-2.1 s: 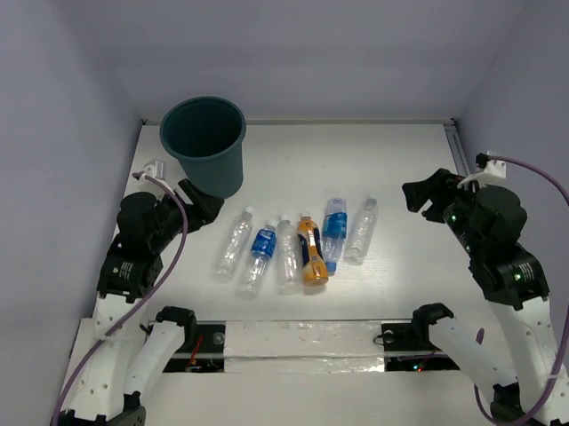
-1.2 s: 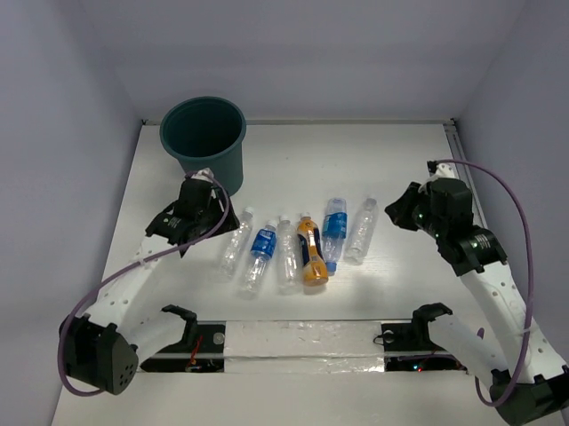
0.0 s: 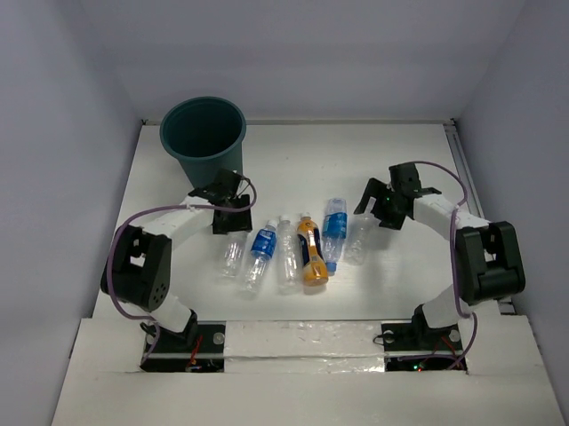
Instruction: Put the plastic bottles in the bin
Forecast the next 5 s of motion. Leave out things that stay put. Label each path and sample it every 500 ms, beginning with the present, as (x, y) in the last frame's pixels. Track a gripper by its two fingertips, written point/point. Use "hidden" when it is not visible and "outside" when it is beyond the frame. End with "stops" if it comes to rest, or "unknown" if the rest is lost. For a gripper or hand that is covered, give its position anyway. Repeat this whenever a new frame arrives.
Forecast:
clear plastic bottle: (236, 242) (238, 165) (193, 85) (214, 143) hidden (204, 161) (204, 161) (204, 161) hidden hidden (204, 161)
blue-label bottle with white cap: (260, 257) (260, 257) (260, 257) (260, 257) (260, 257) (260, 257) (259, 257) (255, 253) (235, 178) (201, 118) (188, 118)
blue-label bottle with blue cap: (334, 234) (334, 234) (334, 234) (334, 234) (334, 234) (334, 234) (334, 234) (334, 234) (337, 233) (341, 203) (317, 142)
clear plastic bottle: (362, 231) (363, 230) (376, 203) (314, 136) (237, 98) (218, 127) (212, 135) (212, 135) hidden hidden (216, 138)
left gripper: (246, 198)/(251, 230) (238, 124)/(253, 152) (174, 39)/(200, 76) (186, 70)/(214, 106) (199, 166)/(227, 193) (236, 204)/(256, 238) (261, 210)/(268, 243) (263, 211)/(266, 243) (228, 139)/(244, 172) (189, 78)/(210, 112) (167, 75)/(192, 107)
right gripper: (355, 213)/(372, 180) (359, 211)/(378, 179) (372, 185)/(400, 157) (308, 119)/(346, 89) (231, 78)/(269, 53) (217, 95)/(247, 74) (275, 150)/(300, 126) (318, 204)/(332, 173) (334, 216)/(341, 185) (343, 187)/(359, 158) (319, 127)/(348, 98)

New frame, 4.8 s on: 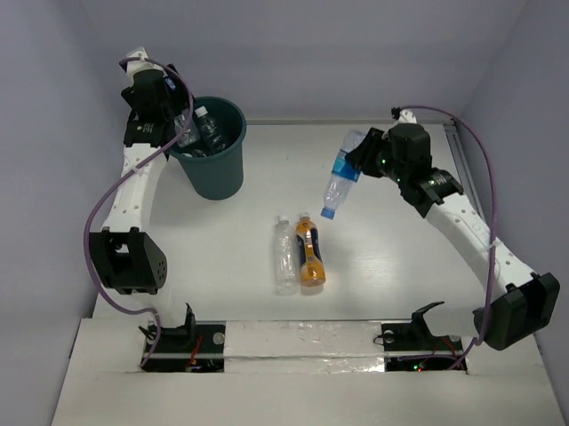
blue-label bottle with white cap: (179, 107) (203, 135) (204, 137) (204, 137) (204, 137) (204, 137) hidden (204, 137) stops
clear plastic bottle: (284, 254) (284, 254) (284, 254) (284, 254) (284, 254) (279, 254) (243, 168) (179, 101) (187, 127) stops
orange bottle with navy label: (309, 251) (309, 251) (309, 251) (309, 251) (309, 251) (309, 251) (313, 250) (319, 235) (289, 150) (238, 88) (224, 112)
blue-label bottle with blue cap: (344, 173) (276, 94) (241, 100) (218, 115) (213, 117) stops
clear plastic bottle: (212, 135) (222, 142) (222, 145) hidden hidden hidden hidden hidden hidden hidden hidden
left gripper: (170, 66)/(190, 100) (161, 90)/(194, 116) (205, 175)/(235, 203) (249, 204)/(271, 237) (277, 203)/(289, 237) (278, 207)/(290, 240) (229, 129)/(250, 158) (167, 60)/(187, 93) (182, 82)/(198, 116) (146, 113)/(190, 137) (155, 149)/(198, 168)
right gripper: (347, 159)/(372, 130) (278, 78)/(313, 51) (242, 84)/(265, 63) (220, 109)/(234, 86) (284, 171)/(302, 147) (305, 232)/(313, 200) (299, 237)/(304, 203) (306, 221)/(321, 188) (278, 133)/(311, 101) (234, 67)/(273, 47) (218, 94)/(242, 79)

